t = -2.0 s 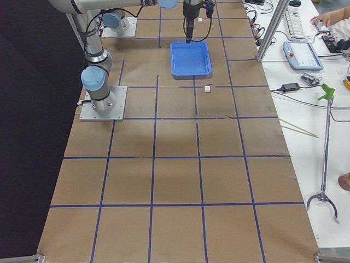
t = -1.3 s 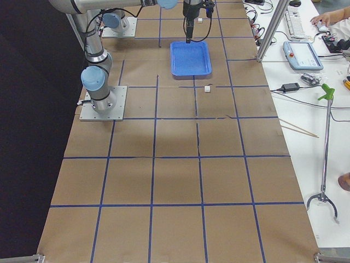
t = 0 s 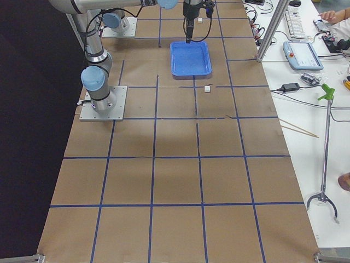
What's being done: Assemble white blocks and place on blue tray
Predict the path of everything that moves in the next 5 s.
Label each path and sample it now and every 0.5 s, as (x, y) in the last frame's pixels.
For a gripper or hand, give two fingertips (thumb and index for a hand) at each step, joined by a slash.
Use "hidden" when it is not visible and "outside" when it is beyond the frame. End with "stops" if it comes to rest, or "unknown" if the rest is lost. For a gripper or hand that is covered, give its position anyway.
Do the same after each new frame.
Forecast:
small white block: (200, 20) (200, 20) (200, 20) (200, 20) hidden hidden hidden hidden (198, 38) (194, 45) (191, 52)
human hand: (324, 19)/(319, 15) (328, 25)/(324, 23) (333, 32)/(328, 30) (336, 36)/(331, 35) stops
robot's left gripper: outside outside (202, 8)/(202, 13) (202, 16)/(203, 22) (200, 19)/(201, 25) (199, 21)/(200, 25) (199, 20)/(200, 22) (203, 25)/(202, 27) (200, 39)/(196, 41) (193, 49)/(188, 50) (192, 59)/(187, 59)
robot's right gripper: (188, 32)/(188, 43) (188, 32)/(188, 43) (188, 33)/(189, 44) (185, 35)/(193, 45) (184, 42)/(199, 48) (191, 54)/(208, 55) (193, 64)/(209, 65) (197, 76)/(212, 75) (199, 86)/(214, 85) (200, 89)/(214, 89) (199, 91)/(213, 91)

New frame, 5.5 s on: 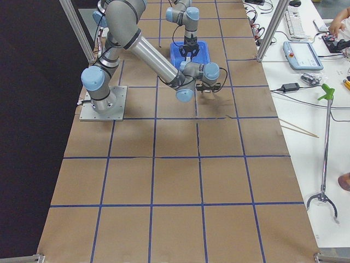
small white block: (207, 89) (208, 89) (209, 87) (212, 82) (204, 73) (197, 65) (191, 60) (190, 62) stops
human hand: (336, 36)/(330, 35) (336, 36)/(330, 35) (336, 36)/(330, 35) (336, 36)/(331, 35) (336, 36)/(331, 35) (336, 36)/(331, 35) (332, 31)/(328, 29) (325, 21)/(321, 18) (324, 21)/(320, 18) stops
robot's left gripper: (190, 62)/(185, 62) (190, 61)/(185, 61) (194, 58)/(182, 59) (193, 44)/(181, 45) (187, 15)/(175, 17) outside/(171, 2) outside outside stops
robot's right gripper: (202, 91)/(213, 91) (205, 91)/(211, 91) (206, 91)/(212, 90) (209, 84)/(215, 84) (203, 69)/(208, 69) (193, 60)/(198, 60) (189, 62)/(194, 62) (188, 65)/(193, 65) stops

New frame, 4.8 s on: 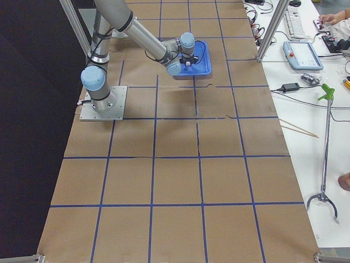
human hand: (323, 22)/(319, 19) (322, 20)/(318, 17) (321, 19)/(317, 16) (320, 20)/(315, 18) (319, 21)/(314, 19) stops
robot's right gripper: (186, 65)/(190, 65) (186, 65)/(190, 65) (186, 65)/(190, 65) (185, 65)/(190, 65) (185, 65)/(191, 65) (184, 64)/(194, 64) (185, 58)/(198, 59) (188, 51)/(202, 54) (191, 45)/(204, 52) (190, 37)/(195, 48) (187, 32)/(188, 43)

